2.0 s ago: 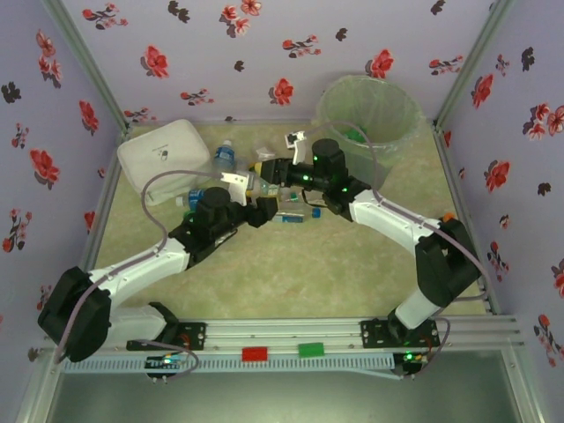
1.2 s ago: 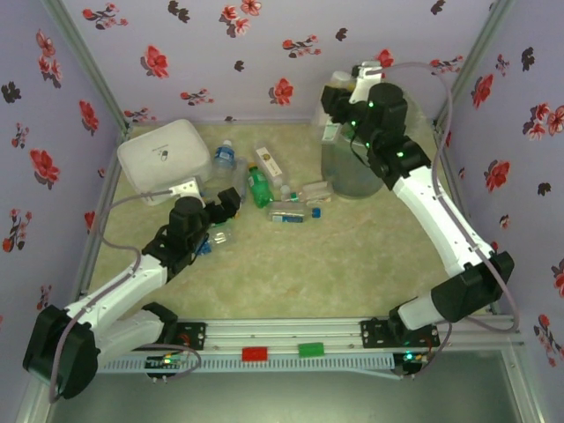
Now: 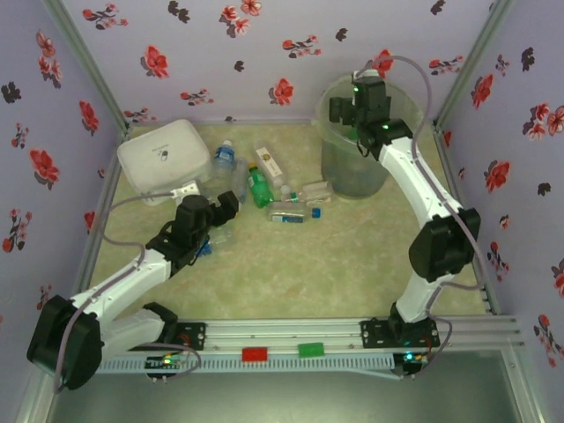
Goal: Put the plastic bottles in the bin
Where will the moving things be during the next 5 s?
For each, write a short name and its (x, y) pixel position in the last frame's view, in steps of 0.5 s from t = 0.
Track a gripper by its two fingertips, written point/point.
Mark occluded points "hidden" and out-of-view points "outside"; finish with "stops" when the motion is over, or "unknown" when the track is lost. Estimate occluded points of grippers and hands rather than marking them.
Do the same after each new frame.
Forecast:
water bottle with blue label: (211, 241) (211, 241) (211, 241) (211, 241) (213, 230) (216, 210) (227, 183) (240, 176) (250, 173) (281, 152) (342, 106)
robot's left gripper: (202, 207)/(229, 195) (182, 228)/(206, 207) (179, 261)/(189, 230) (195, 260)/(200, 229) (200, 256)/(203, 237) (208, 220)/(213, 203) (223, 180)/(231, 168) (237, 174)/(244, 164) (238, 177)/(249, 160) (207, 177)/(218, 158) (202, 200)/(217, 182)
robot's right gripper: (339, 104)/(374, 103) (289, 139)/(321, 131) (277, 170)/(307, 162) (281, 173)/(311, 165) (285, 173)/(316, 166) (271, 181)/(298, 170) (248, 191)/(269, 180) (244, 194)/(264, 185) (245, 195)/(258, 189) (273, 160)/(289, 155) (339, 109)/(360, 108)

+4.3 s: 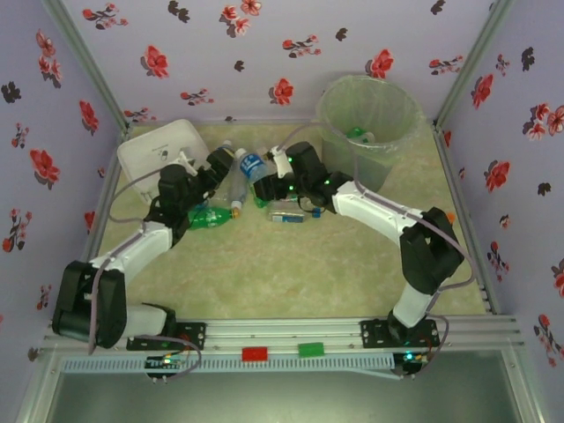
water bottle with blue label: (256, 171) (318, 125) (354, 97) hidden hidden hidden hidden (383, 128) (383, 128) (383, 128) hidden
small clear bottle with blue cap: (293, 212) (293, 212) (293, 212) (293, 212) (293, 213) (293, 213) (293, 214) (293, 216) (290, 211) (284, 194) (326, 140)
robot's left gripper: (221, 173)/(232, 155) (204, 194)/(218, 176) (200, 201)/(215, 183) (194, 201)/(210, 183) (191, 202)/(209, 183) (176, 208)/(192, 188) (172, 213)/(188, 191) (173, 214)/(188, 192) (173, 214)/(188, 192) (175, 213)/(190, 191) (186, 209)/(203, 190)
robot's right gripper: (257, 187)/(271, 181) (315, 115)/(335, 113) (358, 116)/(379, 117) (350, 112)/(386, 114) (285, 162)/(314, 150) (273, 213)/(294, 193) (282, 222)/(298, 199) (282, 228)/(294, 207) (284, 227)/(291, 213) (269, 196)/(277, 186) (313, 105)/(326, 100)

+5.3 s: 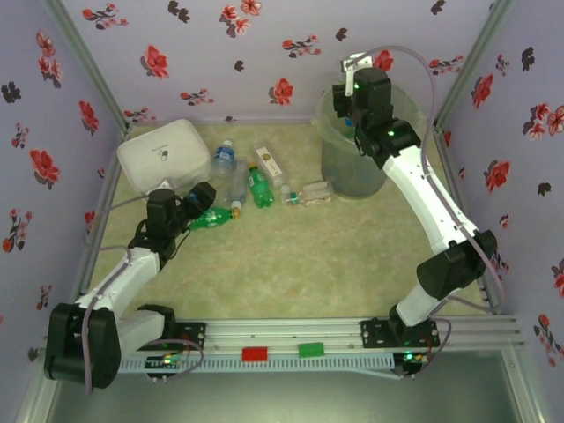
green bottle with yellow cap: (210, 217) (210, 217) (210, 217) (210, 217) (211, 217) (211, 217) (212, 217) (219, 202) (237, 188) (248, 186) (252, 186)
robot's left gripper: (192, 206)/(210, 188) (195, 206)/(213, 188) (195, 205)/(213, 187) (186, 209)/(203, 188) (189, 231)/(198, 202) (195, 234)/(200, 206) (196, 233)/(198, 216) (197, 198)/(203, 184) (227, 179)/(235, 170) (237, 177)/(245, 170) (230, 177)/(245, 164)
robot's right gripper: (342, 86)/(356, 84) (353, 110)/(368, 108) (347, 109)/(383, 106) (301, 131)/(336, 121) (281, 170)/(311, 158) (284, 174)/(314, 163) (285, 178)/(315, 165) (262, 194)/(286, 179) (239, 204)/(259, 189) (244, 200)/(256, 192) (247, 199)/(258, 191)

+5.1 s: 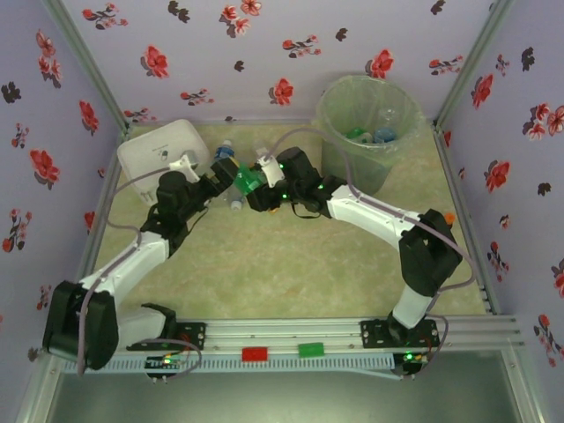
green bottle with yellow cap: (253, 186) (299, 132) (356, 95) (358, 110) (358, 137) stops
water bottle with blue label: (204, 199) (204, 199) (204, 199) (204, 199) (204, 199) (204, 199) (204, 200) (204, 201) (202, 203) (199, 204) (215, 167)
robot's left gripper: (221, 175)/(236, 162) (193, 194)/(209, 174) (200, 199)/(217, 179) (200, 200)/(217, 180) (198, 203)/(214, 182) (197, 219)/(208, 192) (199, 217)/(203, 188) (200, 218)/(203, 190) (200, 219)/(203, 198) (199, 212)/(201, 195) (212, 170)/(219, 158)
robot's right gripper: (249, 198)/(260, 190) (296, 141)/(311, 135) (352, 99)/(370, 99) (353, 115)/(380, 115) (349, 105)/(385, 105) (288, 155)/(318, 144) (270, 177)/(298, 165) (270, 177)/(298, 165) (270, 177)/(298, 165) (268, 180)/(295, 168) (248, 189)/(269, 177)

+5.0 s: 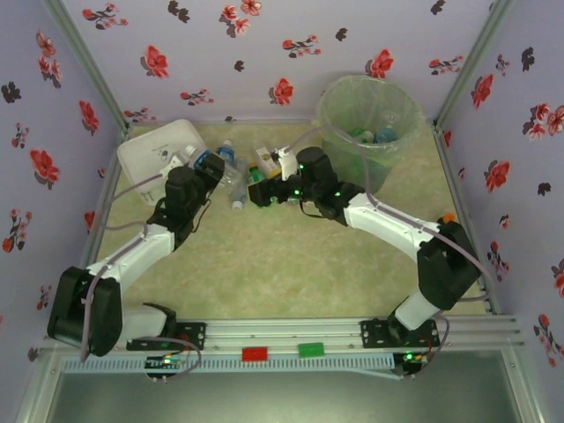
water bottle with blue label: (215, 167) (239, 162) (248, 162) (253, 164) (283, 140) (335, 103) (360, 104) (360, 119) (360, 123) stops
robot's left gripper: (212, 170)/(219, 158) (240, 161)/(248, 152) (254, 165)/(260, 157) (251, 172)/(261, 156) (199, 173)/(216, 154) (210, 200)/(229, 181) (216, 194)/(236, 177) (217, 190)/(238, 173) (219, 177)/(244, 165) (223, 193)/(249, 188) (227, 194)/(249, 191)
robot's right gripper: (248, 189)/(269, 177) (244, 192)/(265, 179) (250, 189)/(269, 177) (252, 188)/(265, 179) (268, 181)/(283, 172) (329, 123)/(349, 120) (356, 118)/(375, 119) (353, 114)/(389, 117) (330, 127)/(363, 127) (294, 167)/(320, 167) (291, 169)/(317, 171)

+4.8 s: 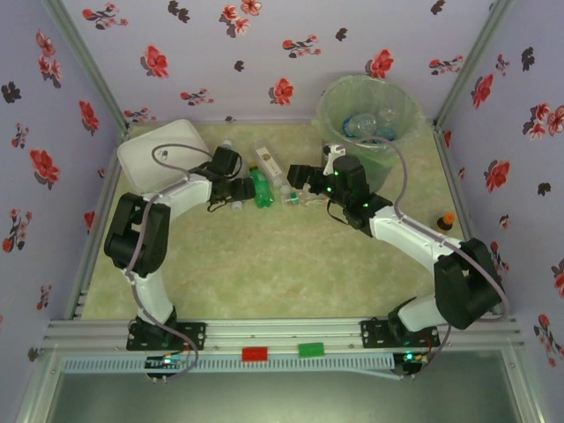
clear bottle with white cap: (239, 183) (239, 183) (239, 183) (251, 173) (264, 165) (278, 170) (287, 170) (335, 116) (364, 83) hidden hidden
robot's left gripper: (224, 196)/(249, 192) (230, 196)/(247, 193) (232, 195)/(246, 193) (236, 183)/(249, 181) (263, 178)/(274, 180) (275, 184)/(285, 187) (268, 179)/(289, 184) (215, 181)/(240, 170) (214, 189)/(238, 176) (217, 193)/(242, 181) (215, 194)/(240, 181)
robot's right gripper: (292, 169)/(318, 170) (291, 169)/(317, 171) (291, 167)/(316, 169) (286, 159)/(311, 162) (274, 156)/(295, 158) (271, 156)/(284, 157) (275, 159)/(285, 159) (326, 90)/(341, 89) (361, 67)/(379, 65) (355, 98)/(371, 91) (347, 115)/(375, 101)

